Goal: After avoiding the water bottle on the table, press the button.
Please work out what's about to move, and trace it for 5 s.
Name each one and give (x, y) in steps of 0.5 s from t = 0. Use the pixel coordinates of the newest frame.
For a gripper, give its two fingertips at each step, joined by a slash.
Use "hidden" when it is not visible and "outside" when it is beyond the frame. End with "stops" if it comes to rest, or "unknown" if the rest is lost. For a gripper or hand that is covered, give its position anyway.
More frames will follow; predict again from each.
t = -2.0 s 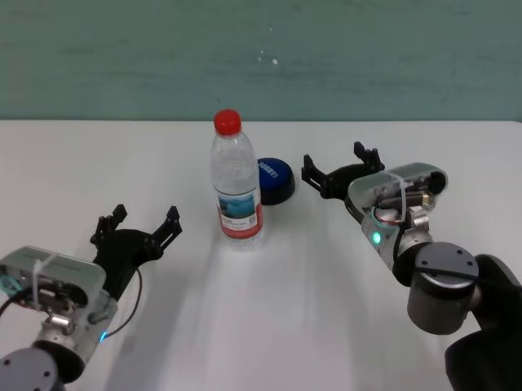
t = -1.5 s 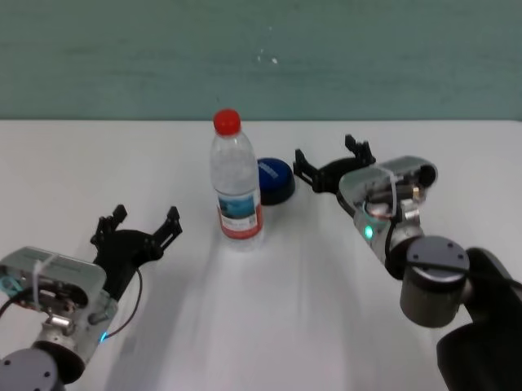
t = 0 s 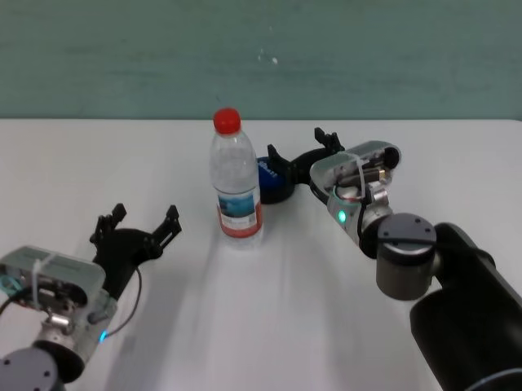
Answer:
robot's right gripper: (265, 144)/(309, 129) (259, 146)/(302, 130) (255, 148)/(297, 130) (253, 152)/(294, 133) (253, 156)/(294, 137) (254, 160)/(295, 141) (255, 166)/(296, 147) (258, 159)/(299, 141) (267, 148)/(310, 131) (280, 145)/(324, 129) (291, 144)/(336, 129)

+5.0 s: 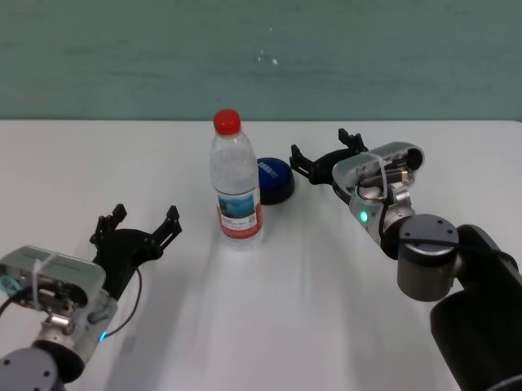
robot's right gripper: (291, 144)/(336, 129) (302, 145)/(348, 132) (312, 147)/(358, 135) (320, 149)/(366, 138) (329, 152)/(375, 142) (339, 156)/(387, 146) (349, 160)/(397, 152) (358, 165)/(407, 157) (361, 172)/(410, 165) (361, 177)/(411, 170) (361, 178)/(411, 170)

